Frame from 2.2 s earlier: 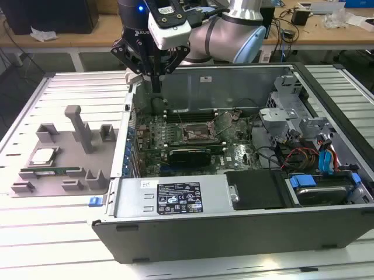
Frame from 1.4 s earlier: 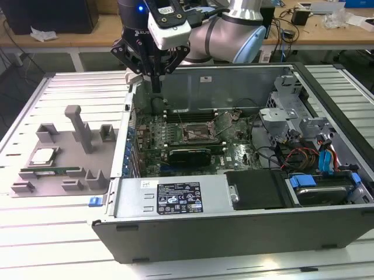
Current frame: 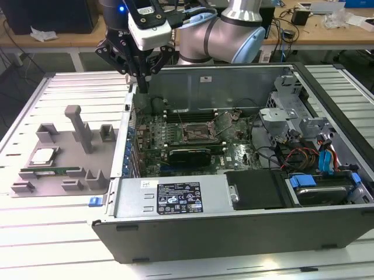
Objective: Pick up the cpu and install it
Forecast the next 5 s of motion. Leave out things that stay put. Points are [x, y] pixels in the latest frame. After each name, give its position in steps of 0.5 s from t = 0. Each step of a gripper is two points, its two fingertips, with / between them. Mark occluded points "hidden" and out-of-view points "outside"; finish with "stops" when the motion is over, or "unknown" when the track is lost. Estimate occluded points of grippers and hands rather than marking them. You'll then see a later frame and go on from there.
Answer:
gripper: [145, 91]/[145, 91] [142, 91]/[142, 91] [140, 91]/[139, 91] [136, 91]/[136, 91] [131, 91]/[131, 91] [127, 91]/[127, 91] [124, 92]/[123, 92] [119, 92]/[119, 92] [114, 92]/[114, 92] [109, 92]/[109, 92] [104, 92]/[103, 92]

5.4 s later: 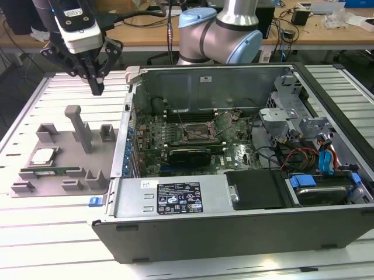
gripper: [100, 92]/[99, 92] [94, 92]/[94, 92] [90, 93]/[89, 93] [85, 93]/[85, 93] [79, 93]/[79, 93] [70, 94]/[70, 94] [65, 94]/[65, 94] [59, 95]/[59, 95] [53, 98]/[53, 98] [47, 102]/[46, 102] [40, 106]/[40, 106]

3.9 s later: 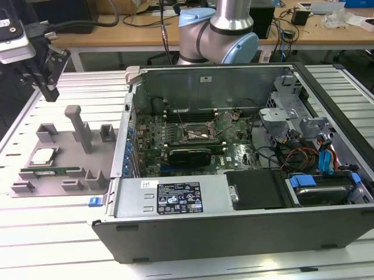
gripper: [54, 98]/[54, 98] [48, 101]/[47, 101] [41, 105]/[41, 105] [36, 108]/[36, 108] [33, 113]/[33, 113] [35, 114]/[34, 114] [38, 117]/[38, 117] stops

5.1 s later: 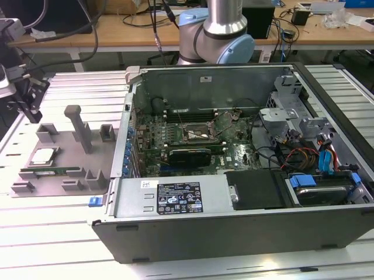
gripper: [37, 119]/[36, 119] [33, 121]/[32, 121] [31, 122]/[31, 122] [27, 123]/[27, 123] [28, 127]/[28, 127] [30, 131]/[29, 131] [31, 134]/[31, 134] [33, 137]/[33, 137] [35, 141]/[35, 141] [38, 144]/[37, 144] [40, 147]/[39, 147]

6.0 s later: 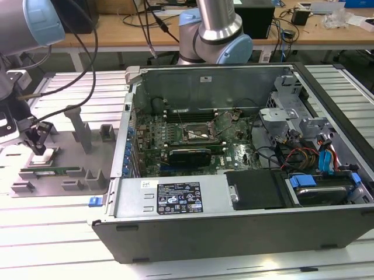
gripper: [41, 152]/[41, 152] [41, 152]/[41, 152] [41, 153]/[41, 153] [46, 153]/[35, 152] [51, 152]/[30, 152] [53, 153]/[30, 153] [54, 154]/[31, 155] stops

